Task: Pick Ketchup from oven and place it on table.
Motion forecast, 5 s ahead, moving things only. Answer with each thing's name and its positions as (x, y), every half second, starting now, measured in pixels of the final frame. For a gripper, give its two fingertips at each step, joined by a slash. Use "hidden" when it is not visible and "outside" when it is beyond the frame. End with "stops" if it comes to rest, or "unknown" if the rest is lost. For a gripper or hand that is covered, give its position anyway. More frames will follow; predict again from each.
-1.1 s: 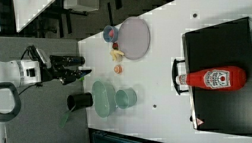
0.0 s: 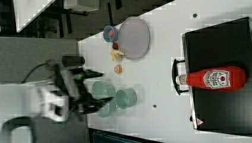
red ketchup bottle: (213, 79) (213, 79) (213, 79) (213, 80) (201, 79) (165, 75) (137, 70) (113, 64) (127, 69) (143, 73) (158, 78)
black robot gripper: (104, 74)/(113, 97) (166, 74)/(170, 102) (198, 73)/(201, 102) (208, 70)/(210, 97) (203, 67)/(205, 93) (167, 63)/(170, 88) (137, 60)/(143, 80) (113, 59)/(122, 69) (116, 57)/(125, 68) (120, 56)/(130, 67) (122, 55)/(132, 66)

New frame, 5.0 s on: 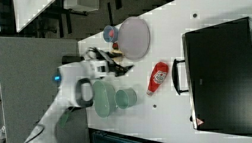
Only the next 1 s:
black robot gripper: (123, 55)/(134, 66) (106, 60)/(115, 74) (89, 66)/(96, 82)

